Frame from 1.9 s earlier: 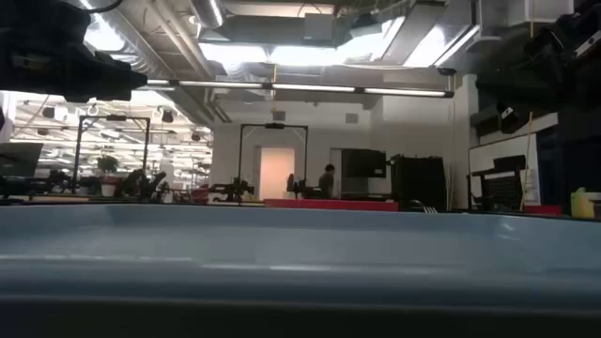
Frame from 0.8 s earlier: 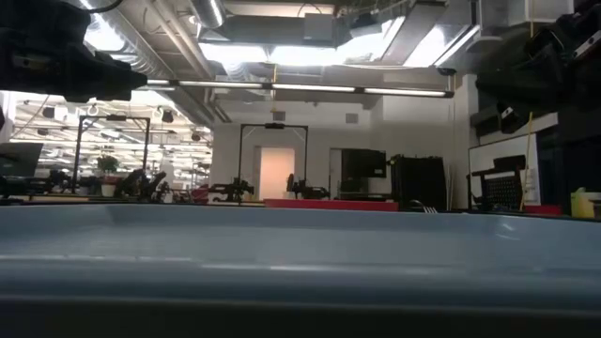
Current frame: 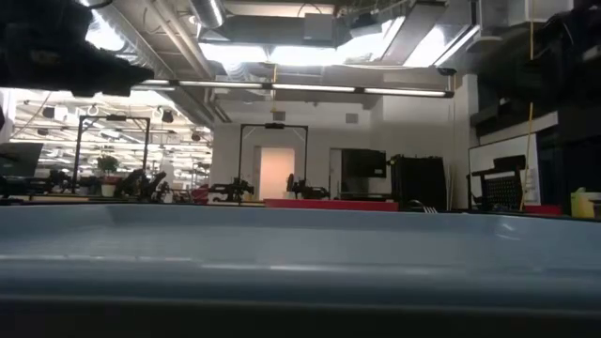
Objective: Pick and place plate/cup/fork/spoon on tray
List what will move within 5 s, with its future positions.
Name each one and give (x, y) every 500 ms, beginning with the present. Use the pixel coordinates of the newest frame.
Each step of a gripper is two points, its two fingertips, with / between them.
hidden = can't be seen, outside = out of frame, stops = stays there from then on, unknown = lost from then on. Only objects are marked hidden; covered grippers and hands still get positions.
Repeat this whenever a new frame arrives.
robot's left gripper: (155, 71)/(155, 71) (145, 14)/(145, 14) (147, 20)/(147, 20) (147, 20)/(147, 20) (147, 20)/(147, 20) (147, 21)/(147, 21) (147, 23)/(147, 23) (148, 18)/(148, 18) outside stops
robot's right gripper: (466, 79)/(463, 81) outside/(483, 3) outside (423, 77)/(425, 78) (459, 123)/(461, 123) (477, 178)/(479, 178) (471, 187)/(474, 187) (456, 173)/(458, 173) (456, 173)/(458, 173) (456, 172)/(458, 172) (464, 181)/(469, 183)

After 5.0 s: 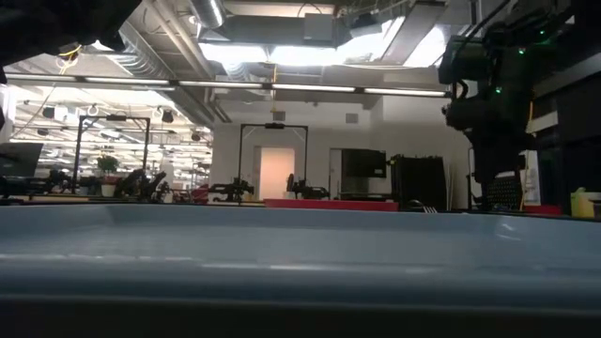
metal spoon with orange handle: hidden hidden hidden hidden (496, 212) (461, 152) (504, 145) (522, 222) (524, 241) stops
robot's right gripper: (464, 181)/(469, 183) (470, 203)/(482, 205) (471, 217)/(483, 219) (475, 221)/(484, 222) (477, 218)/(478, 218) (421, 146)/(421, 146) (445, 144)/(446, 145) (469, 230)/(470, 231) (477, 234)/(483, 238) (480, 236)/(486, 239) (479, 236)/(489, 241)

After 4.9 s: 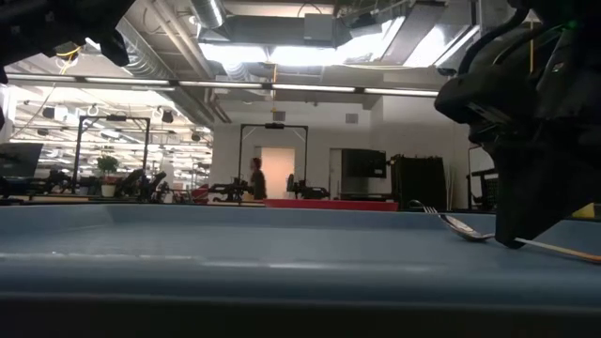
robot's right gripper: (480, 236)/(487, 240) (478, 226)/(493, 233) (501, 198)/(518, 208) outside outside (586, 239)/outside (579, 234)/outside (581, 237)/outside (581, 238)/outside (579, 245)/outside (570, 241)/(594, 254)

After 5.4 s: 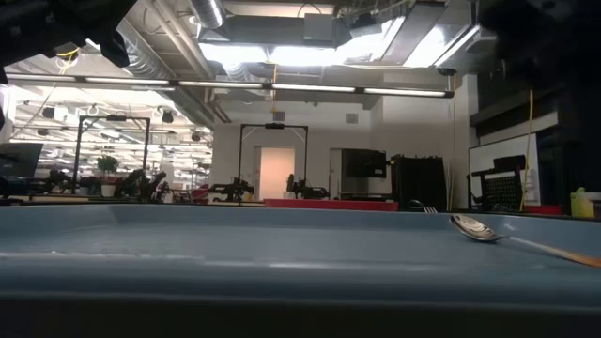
metal fork with orange handle: (456, 216) (456, 216) (456, 216) (456, 216) (454, 216) (454, 216) (453, 216) (443, 197) (428, 166) (425, 145) (448, 157)
robot's right gripper: (558, 171)/(577, 178) (470, 126)/(480, 122) (464, 140)/(471, 136) (442, 200)/(450, 199) (442, 208)/(450, 208) (444, 215)/(453, 215) (442, 224)/(451, 224) (443, 222)/(444, 222) (431, 182)/(431, 182) (385, 131)/(385, 131) (395, 180)/(395, 180)

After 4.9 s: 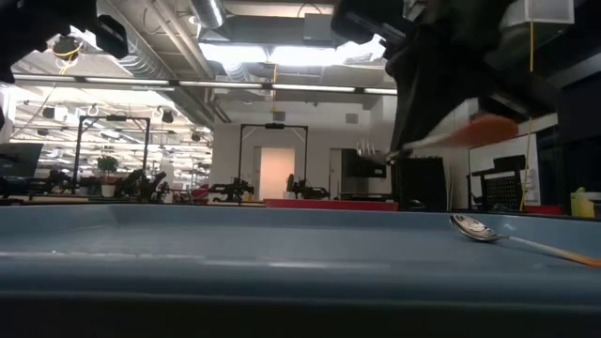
metal fork with orange handle: (437, 140) (494, 227) (507, 223) (481, 240) stops
red plate: (332, 206) (332, 206) (332, 206) (332, 206) (332, 206) (332, 206) (332, 206) (332, 205) (332, 205) (334, 205) (343, 201)
robot's right gripper: (390, 158)/(390, 158) (429, 217)/(430, 217) (445, 215)/(449, 216) (457, 218)/(468, 221) (384, 145)/(391, 148) (322, 133)/(325, 135) (332, 144)/(334, 145) (318, 178)/(321, 181) (318, 188)/(321, 190) (341, 198)/(343, 198) (342, 210)/(343, 209)

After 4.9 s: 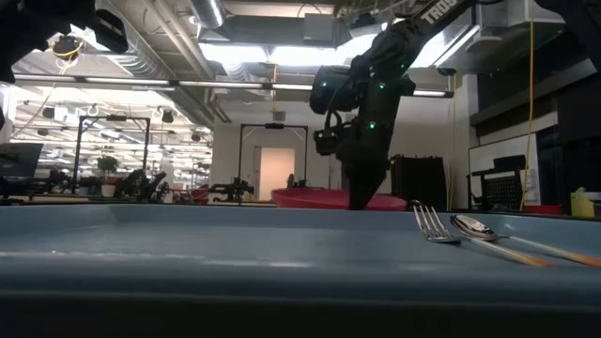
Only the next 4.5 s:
red plate: (339, 202) (343, 177) (291, 94) (259, 93) (198, 124) (188, 209) (186, 212) stops
robot's right gripper: (345, 212)/(346, 211) (312, 163)/(313, 163) (277, 14)/(277, 15) (236, 20)/(237, 22) outside/(162, 11) (145, 17)/(162, 40) (187, 44)/(198, 60) outside outside (196, 139)/(197, 139)

